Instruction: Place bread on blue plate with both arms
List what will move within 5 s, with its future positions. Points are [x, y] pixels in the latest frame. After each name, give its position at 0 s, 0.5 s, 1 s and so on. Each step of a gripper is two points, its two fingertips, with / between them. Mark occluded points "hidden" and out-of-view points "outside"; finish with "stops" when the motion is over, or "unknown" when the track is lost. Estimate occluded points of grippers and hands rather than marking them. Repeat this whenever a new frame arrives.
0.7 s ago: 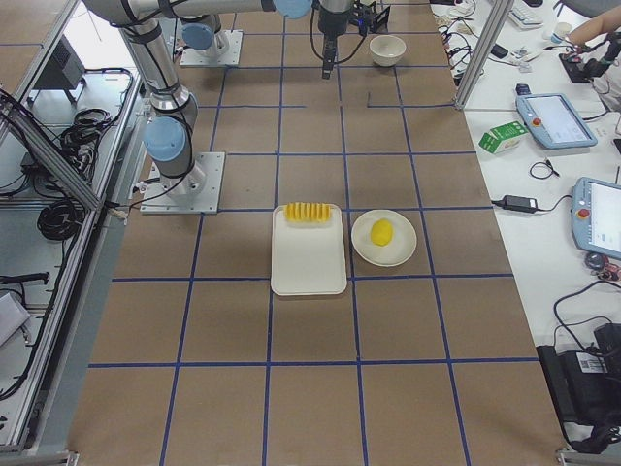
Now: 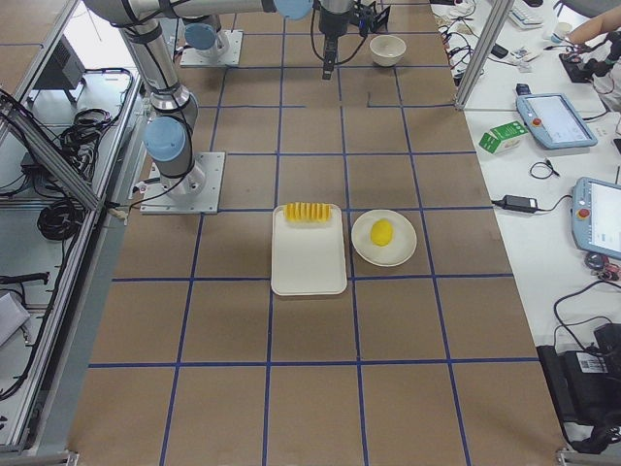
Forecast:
ridged yellow bread: [308, 212] [308, 212] [308, 212] [308, 212] [308, 212] [308, 208] [308, 204] [320, 174] [334, 140] [343, 111] [340, 98]
blue plate: hidden hidden hidden hidden [331, 2] [331, 2] [331, 2] hidden hidden hidden [351, 100]
right gripper: [326, 80]/[327, 74] [331, 109]/[333, 103] [329, 143]/[331, 136] [323, 179]/[325, 171] [318, 216]/[319, 206] [317, 218]/[318, 209] [317, 211]/[318, 203] [328, 180]/[329, 173] [342, 144]/[343, 138] [350, 115]/[351, 109] [348, 101]/[348, 95]
left gripper: outside outside outside outside outside outside outside outside outside [334, 54]/[334, 50] [343, 77]/[343, 73]

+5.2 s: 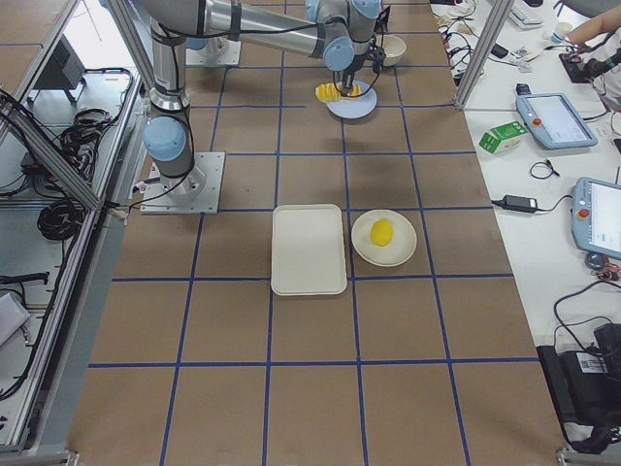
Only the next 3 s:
ridged yellow bread: [339, 92] [342, 92] [345, 91] [347, 99] stops
right gripper: [346, 95]/[347, 89] [349, 95]/[350, 89] [352, 95]/[353, 89] [352, 95]/[353, 88] [347, 92]/[348, 86] [338, 89]/[340, 83] [333, 87]/[335, 82]
left gripper: [346, 86]/[346, 83] [347, 81]/[347, 77] [347, 76]/[347, 71] [347, 62]/[347, 57] outside outside outside

